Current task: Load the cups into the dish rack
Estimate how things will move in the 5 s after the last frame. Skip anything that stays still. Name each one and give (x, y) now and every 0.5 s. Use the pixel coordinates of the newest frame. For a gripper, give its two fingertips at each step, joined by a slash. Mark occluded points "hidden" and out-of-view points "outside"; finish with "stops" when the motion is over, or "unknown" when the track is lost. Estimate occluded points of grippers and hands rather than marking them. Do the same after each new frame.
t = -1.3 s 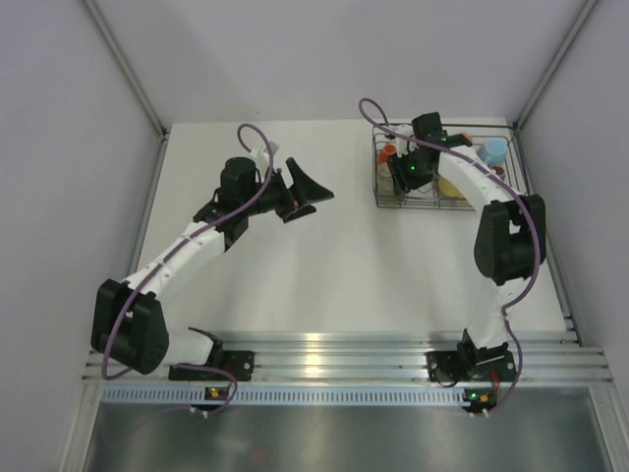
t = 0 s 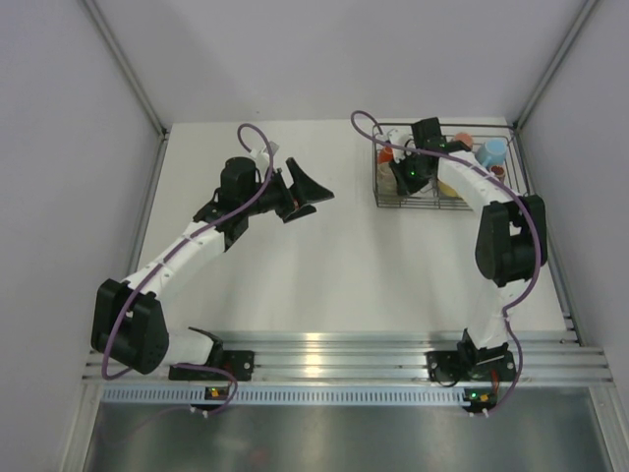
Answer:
robot's right gripper: (400, 192)/(402, 191) (397, 190)/(399, 189) (400, 188)/(408, 180) (400, 187)/(412, 177) (397, 190)/(409, 180) (392, 185)/(392, 185) (389, 181)/(389, 181) (387, 190)/(387, 190) (383, 185)/(397, 180) (377, 179)/(399, 172) (379, 191)/(401, 185)

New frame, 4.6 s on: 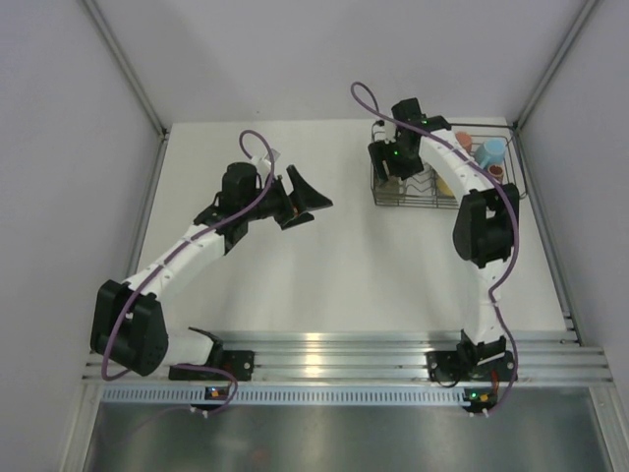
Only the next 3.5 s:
robot's right gripper: (378, 185)/(400, 179) (378, 193)/(399, 188) (380, 194)/(397, 188) (381, 192)/(398, 186) (381, 193)/(397, 186) (383, 192)/(399, 185) (383, 187)/(410, 174) (393, 169)/(423, 155)

